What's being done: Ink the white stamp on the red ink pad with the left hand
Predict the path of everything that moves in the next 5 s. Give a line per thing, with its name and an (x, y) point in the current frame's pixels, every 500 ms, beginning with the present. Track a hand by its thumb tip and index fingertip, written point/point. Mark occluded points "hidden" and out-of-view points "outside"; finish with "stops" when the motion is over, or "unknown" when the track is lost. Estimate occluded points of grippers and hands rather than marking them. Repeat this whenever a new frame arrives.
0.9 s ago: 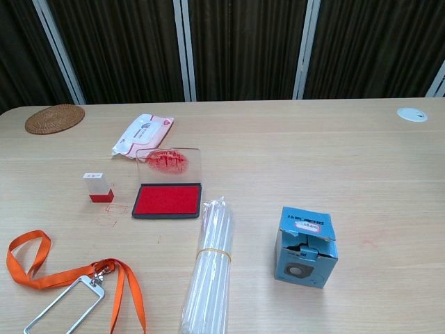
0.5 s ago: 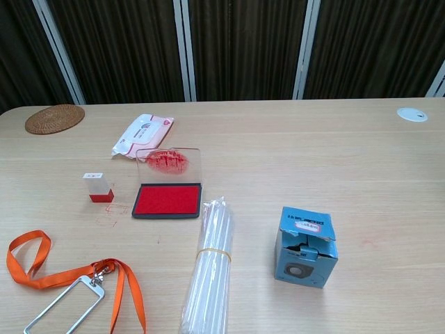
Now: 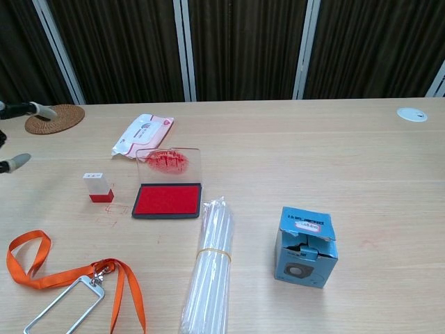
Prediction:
white stamp with red base: (99, 188) (99, 188) (99, 188) (99, 188) (98, 189) (97, 185) (116, 176) (143, 173) (153, 182) (157, 190) (157, 191)
grey and black robot hand: (30, 156)/(56, 115) (76, 175)/(94, 157) (84, 183)/(100, 164) (92, 189)/(105, 171) (95, 188)/(102, 177) (95, 182)/(99, 173) (116, 173)/(119, 164) (143, 169)/(146, 160) (155, 178)/(158, 169) (160, 186)/(162, 177) (160, 188)/(162, 178)

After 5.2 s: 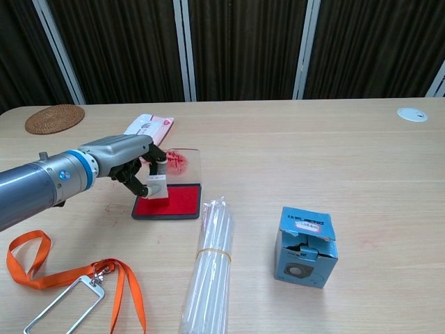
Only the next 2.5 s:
white stamp with red base: (157, 191) (123, 161) (93, 179) (89, 191) (92, 193) (92, 193)
grey and black robot hand: (160, 188)/(162, 177) (123, 157)/(125, 147) (92, 175)/(95, 166) (87, 189)/(91, 179) (83, 188)/(93, 168) outside

